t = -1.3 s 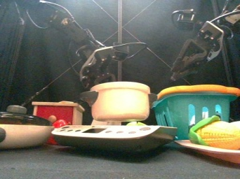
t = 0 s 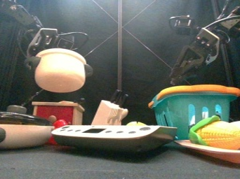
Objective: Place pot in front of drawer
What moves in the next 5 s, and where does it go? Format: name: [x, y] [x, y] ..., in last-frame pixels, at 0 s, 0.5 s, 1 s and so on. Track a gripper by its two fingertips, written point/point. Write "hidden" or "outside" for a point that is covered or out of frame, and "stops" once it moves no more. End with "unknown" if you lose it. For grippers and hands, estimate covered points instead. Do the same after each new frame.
cream pot with gray handles: [60, 70] [57, 68] [65, 78] [63, 83] [40, 86] [26, 99] [20, 112] [18, 120] [22, 125] [27, 128] [29, 129]
red toy fruit: [58, 132] [58, 132] [58, 132] [58, 132] [58, 132] [58, 132] [58, 132] [58, 132] [58, 132] [61, 132] [63, 132]
left gripper: [43, 64]/[48, 62] [41, 63]/[46, 61] [52, 75]/[57, 73] [49, 79]/[54, 77] [24, 82]/[29, 80] [13, 95]/[18, 93] [11, 107]/[16, 106] [10, 115]/[15, 113] [14, 121]/[20, 119] [15, 123]/[26, 121] [16, 122]/[31, 120]
right gripper: [171, 83]/[174, 85] [170, 84]/[173, 85] [168, 85]/[171, 87] [167, 87]/[170, 88] [166, 88]/[169, 89] [164, 90]/[168, 91] [164, 90]/[167, 92] stops

